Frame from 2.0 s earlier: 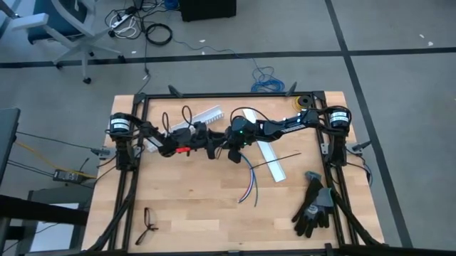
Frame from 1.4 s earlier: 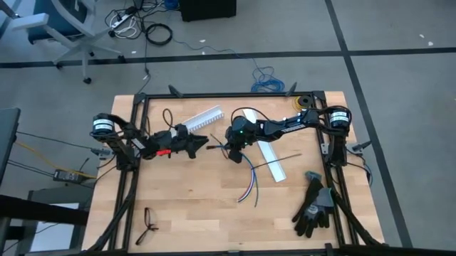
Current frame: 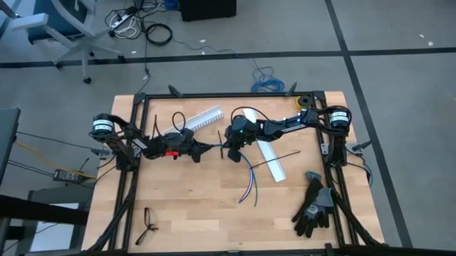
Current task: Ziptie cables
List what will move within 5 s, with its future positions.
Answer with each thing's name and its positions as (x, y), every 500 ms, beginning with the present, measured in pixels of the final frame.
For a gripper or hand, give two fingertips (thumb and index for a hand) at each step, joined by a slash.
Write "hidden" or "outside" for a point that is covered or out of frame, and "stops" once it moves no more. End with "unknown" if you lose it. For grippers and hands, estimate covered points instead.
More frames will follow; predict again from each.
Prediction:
black zip tie: (221, 145) (221, 146) (221, 146) (222, 147) (221, 147) (219, 147) (229, 143) (229, 147) (226, 147) (226, 146) (231, 146)
robot's left gripper: (210, 146)/(211, 148) (210, 151)/(211, 151) (210, 152)/(210, 153) (210, 153)/(210, 153) (210, 152)/(210, 153) (209, 153)/(209, 154) (209, 153)/(209, 154) (209, 151)/(210, 153) (209, 146)/(212, 151) (210, 142)/(213, 146) (224, 143)/(225, 149)
robot's right gripper: (222, 146)/(222, 146) (223, 149)/(223, 148) (224, 148)/(226, 143) (222, 141)/(225, 138) (212, 145)/(215, 144) (215, 144)/(215, 144) (226, 138)/(226, 138) (227, 143)/(227, 143) (221, 141)/(221, 141) (223, 144)/(223, 144) (229, 145)/(229, 145)

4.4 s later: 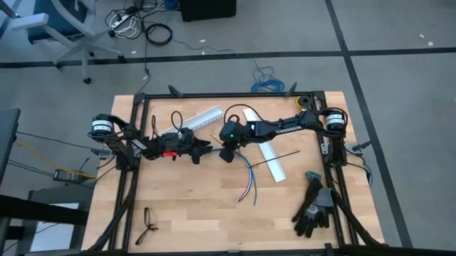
robot's left gripper: (211, 143)/(213, 147) (220, 143)/(221, 148) (231, 142)/(232, 148) (231, 140)/(232, 145) (231, 140)/(232, 146) (230, 135)/(231, 140) (230, 137)/(231, 141) (231, 138)/(231, 140) (231, 139)/(231, 139) (233, 137)/(233, 137) (232, 130)/(232, 130)
robot's right gripper: (222, 145)/(222, 145) (228, 145)/(228, 145) (231, 146)/(231, 146) (230, 141)/(230, 141) (231, 145)/(231, 145) (230, 148)/(230, 148) (231, 146)/(231, 146) (231, 146)/(231, 146) (231, 146)/(231, 146) (231, 147)/(231, 147) (236, 154)/(236, 154)

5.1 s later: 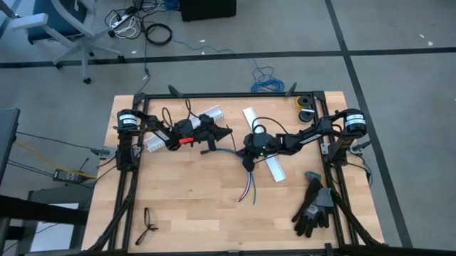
black zip tie: (233, 142) (234, 139) (232, 146) (230, 152) (228, 157) (226, 158) (226, 158) stops
robot's left gripper: (232, 129)/(232, 129) (230, 122)/(230, 122) (228, 117)/(228, 117) (229, 118)/(229, 119) (230, 126)/(230, 129) (229, 130)/(230, 134) (221, 139)/(221, 144) (218, 144)/(217, 149) (211, 146)/(209, 151) (210, 148)/(209, 152) (203, 147)/(203, 148)
robot's right gripper: (237, 155)/(237, 155) (240, 158)/(240, 158) (240, 160)/(240, 160) (240, 162)/(240, 161) (237, 158)/(238, 156) (245, 155)/(246, 152) (252, 158)/(253, 155) (254, 161)/(256, 159) (255, 167)/(257, 165) (248, 173)/(250, 171) (252, 180)/(252, 180)

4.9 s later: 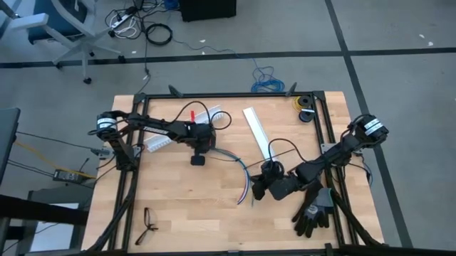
black zip tie: (223, 159) (221, 158) (218, 157) (217, 157) (217, 157) (217, 157) (217, 158) (217, 158) (217, 158) (214, 160) (206, 164)
black zip tie: (269, 158) (266, 155) (263, 153) (261, 152) (261, 152) (261, 152) (261, 152) (261, 152) (261, 152) (260, 154) (256, 154)
robot's left gripper: (205, 148)/(205, 149) (199, 147)/(199, 148) (198, 147)/(198, 148) (199, 148)/(199, 149) (199, 148)/(199, 149) (200, 148)/(200, 149) (200, 148)/(200, 149) (200, 148)/(200, 149) (201, 147)/(201, 148) (202, 141)/(202, 143) (201, 139)/(201, 140)
robot's right gripper: (249, 179)/(250, 179) (254, 177)/(254, 177) (252, 182)/(252, 182) (244, 185)/(244, 185) (240, 186)/(245, 182) (237, 181)/(242, 176) (235, 169)/(241, 165) (237, 171)/(243, 168) (238, 175)/(244, 172) (241, 185)/(244, 183) (242, 192)/(245, 191)

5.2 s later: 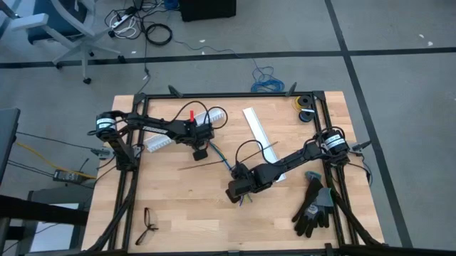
multicolored cable bundle: (228, 167) (230, 159) (231, 141) (225, 130) (218, 124) (212, 118) (202, 118) (196, 122) (194, 124) stops
black zip tie: (203, 165) (206, 168) (212, 160) (210, 153) (208, 149) (207, 145) (202, 144) (199, 144) (198, 147) (195, 147) (193, 147)
black zip tie: (254, 154) (250, 140) (244, 115) (231, 100) (221, 94) (211, 88) (198, 89) (192, 93) stops
human hand: outside outside outside outside outside outside (246, 251)/(238, 243) (236, 250)/(227, 242) stops
robot's left gripper: (200, 139)/(200, 140) (196, 139)/(196, 140) (190, 133)/(191, 134) (179, 133)/(179, 134) (175, 132)/(176, 132) (171, 134)/(172, 134) (163, 137)/(164, 138) (157, 141)/(158, 142) (156, 143)/(158, 144) (154, 143)/(157, 144) (152, 141)/(154, 143)
robot's right gripper: (244, 190)/(245, 190) (247, 176)/(247, 175) (251, 148)/(251, 148) (240, 126)/(240, 126) (236, 114)/(236, 114) (231, 109)/(231, 109) (221, 108)/(221, 108) (213, 111)/(213, 111) (212, 112)/(212, 112) stops

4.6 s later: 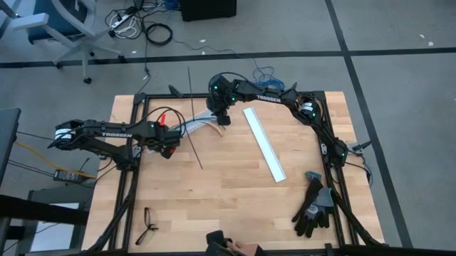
human hand: (236, 247)/(227, 242) (236, 248)/(228, 243) (236, 249)/(228, 244) (237, 250)/(228, 245) (239, 250)/(231, 245) (242, 251)/(234, 245) (245, 252)/(237, 245) outside outside outside outside
robot's left gripper: (153, 143)/(156, 144) (152, 140)/(154, 142) (152, 139)/(155, 141) (150, 137)/(155, 141) (148, 138)/(153, 142) (149, 137)/(153, 141) (154, 131)/(160, 134) (159, 127)/(164, 130) (164, 122)/(169, 125) (165, 120)/(170, 123) (178, 111)/(184, 114)
robot's right gripper: (211, 114)/(210, 109) (211, 115)/(210, 110) (211, 115)/(210, 111) (212, 116)/(211, 111) (213, 117)/(212, 112) (213, 117)/(212, 112) (220, 117)/(220, 113) (230, 115)/(230, 115) (231, 115)/(231, 115) (241, 108)/(241, 108) (251, 123)/(251, 123)

